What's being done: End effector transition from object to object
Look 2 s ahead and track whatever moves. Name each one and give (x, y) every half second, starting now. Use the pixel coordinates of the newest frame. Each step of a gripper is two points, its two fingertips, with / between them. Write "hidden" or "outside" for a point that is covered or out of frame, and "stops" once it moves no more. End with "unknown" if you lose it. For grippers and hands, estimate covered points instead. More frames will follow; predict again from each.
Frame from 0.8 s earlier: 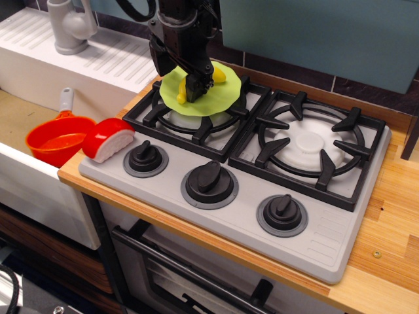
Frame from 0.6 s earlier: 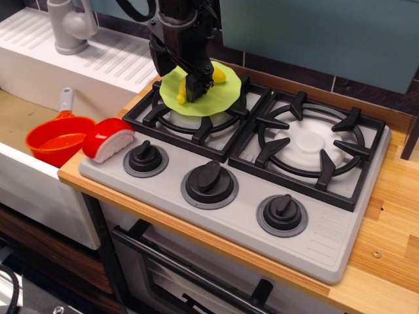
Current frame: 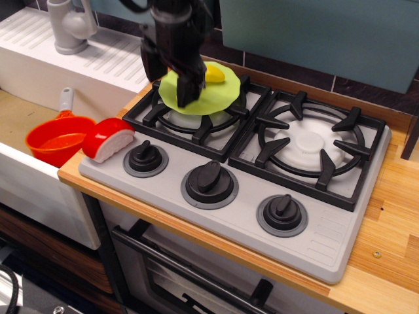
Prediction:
black robot gripper: (153, 80)/(183, 107) (137, 61)/(167, 89) (88, 86)/(118, 115) (85, 110)/(115, 139) (83, 133)/(111, 162)

